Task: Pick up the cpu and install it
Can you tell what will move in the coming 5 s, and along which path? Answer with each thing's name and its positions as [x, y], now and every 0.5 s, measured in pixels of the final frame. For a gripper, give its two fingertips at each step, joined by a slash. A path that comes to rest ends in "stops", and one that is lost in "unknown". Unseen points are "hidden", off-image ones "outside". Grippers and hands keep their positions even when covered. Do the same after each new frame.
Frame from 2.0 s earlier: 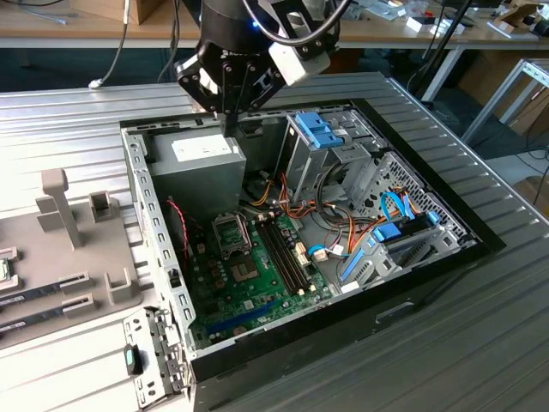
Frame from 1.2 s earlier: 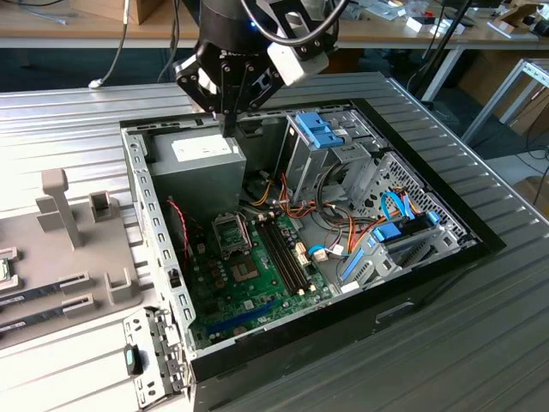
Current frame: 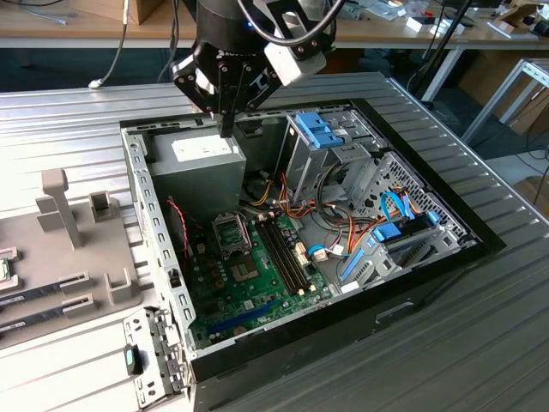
gripper: [225, 132]/[224, 132] [224, 132]/[223, 133] [222, 133]/[222, 133] [221, 133]/[220, 133] [219, 133]/[219, 133] [218, 133]/[217, 133] [217, 134]/[216, 134] [215, 134]/[215, 134] [214, 134]/[214, 134] stops

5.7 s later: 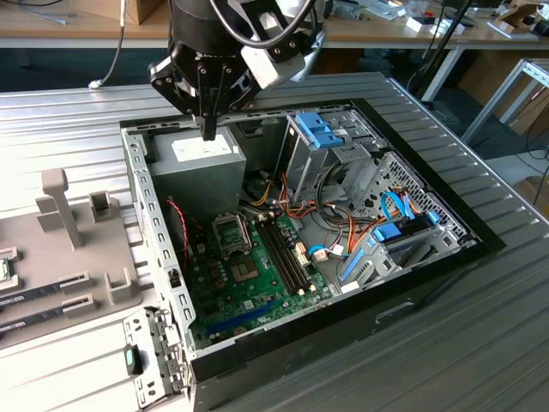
gripper: [208, 135]/[208, 135] [207, 135]/[207, 135] [206, 135]/[205, 136] [204, 136]/[204, 136] [202, 136]/[201, 136] [200, 136]/[200, 137] [198, 137]/[197, 137] [197, 137]/[196, 137] [195, 138]/[195, 138] stops

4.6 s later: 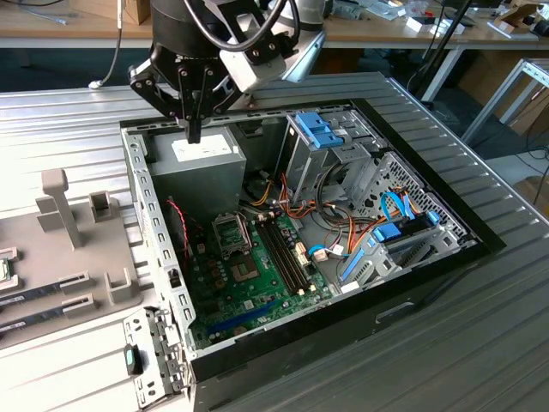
gripper: [193, 138]/[193, 138] [191, 138]/[191, 138] [189, 139]/[189, 139] [187, 139]/[187, 139] [185, 139]/[185, 139] [183, 140]/[182, 140] [180, 140]/[179, 140] [178, 140]/[177, 140] [176, 141]/[176, 141] stops

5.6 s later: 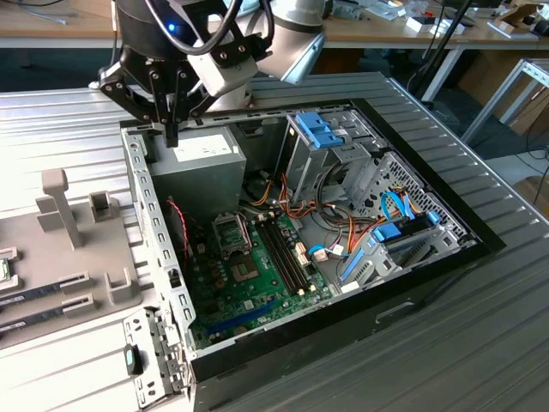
gripper: [171, 142]/[171, 142] [170, 142]/[169, 142] [169, 142]/[168, 142] [166, 142]/[166, 142] [165, 143]/[164, 143] [163, 143]/[163, 143] [162, 143]/[161, 143] [160, 143]/[160, 143] [159, 143]/[159, 143] stops

